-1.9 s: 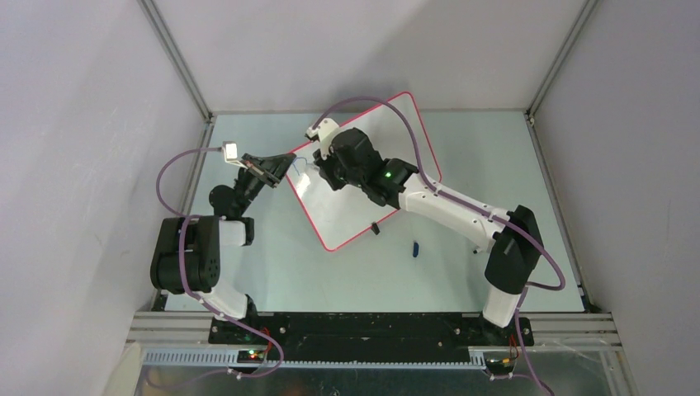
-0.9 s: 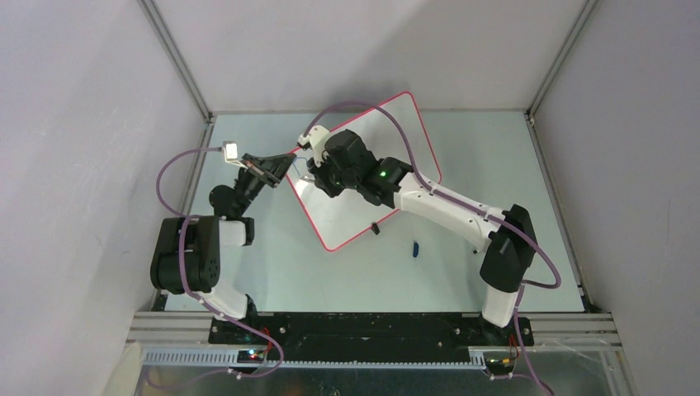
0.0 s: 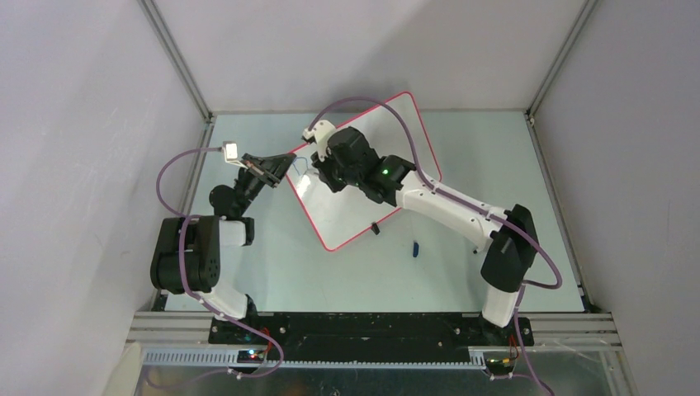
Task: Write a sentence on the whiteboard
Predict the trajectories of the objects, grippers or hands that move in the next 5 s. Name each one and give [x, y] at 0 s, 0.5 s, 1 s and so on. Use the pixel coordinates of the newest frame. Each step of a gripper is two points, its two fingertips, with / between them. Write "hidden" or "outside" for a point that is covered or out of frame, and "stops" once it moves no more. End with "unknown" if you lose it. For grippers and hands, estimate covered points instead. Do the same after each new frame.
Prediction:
white marker with blue ink: [320, 174] [332, 170] [338, 159] [344, 155] [357, 163] [363, 154] [343, 156] [338, 159] [332, 159] stops
robot's right gripper: [323, 176]/[325, 174] [332, 175]/[334, 173] [341, 164]/[343, 163] [342, 161]/[344, 159] [354, 165]/[357, 164] [369, 150]/[372, 150] [341, 157]/[344, 157] [336, 161]/[339, 160] [330, 159]/[332, 158] stops

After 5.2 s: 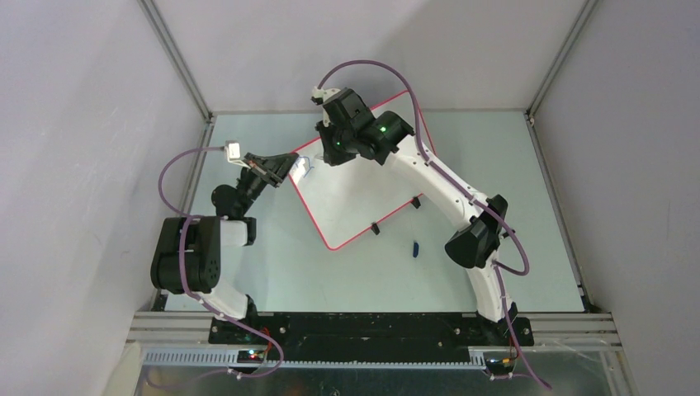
white marker with blue ink: [329, 158] [330, 163] [331, 165] [331, 163] [331, 161] [329, 160] [332, 159] [333, 157] [337, 157] [344, 157] [343, 153]
robot's right gripper: [328, 158]/[330, 157] [329, 163]/[332, 162] [330, 166]/[332, 165] [330, 163]/[332, 162] [329, 161]/[331, 160] [328, 160]/[331, 159] [331, 158]/[333, 157] [332, 157]/[334, 156] [335, 156]/[338, 155] [343, 156]/[346, 155] [340, 153]/[343, 152]

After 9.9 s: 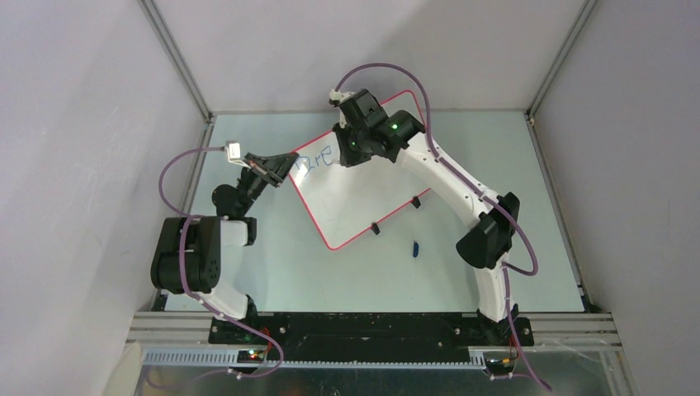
white marker with blue ink: [346, 161] [351, 155] [369, 149] [372, 149] [374, 133] [377, 140] [370, 144] [357, 159] [358, 158] [368, 148] [374, 140]
robot's right gripper: [344, 161]/[347, 160] [348, 153]/[351, 152] [368, 148]/[370, 147] [373, 151]/[375, 150] [373, 133]/[376, 132] [378, 140]/[380, 139] [369, 144]/[372, 143] [354, 158]/[356, 157] [357, 159]/[360, 158] [369, 156]/[372, 155] [380, 134]/[382, 134]

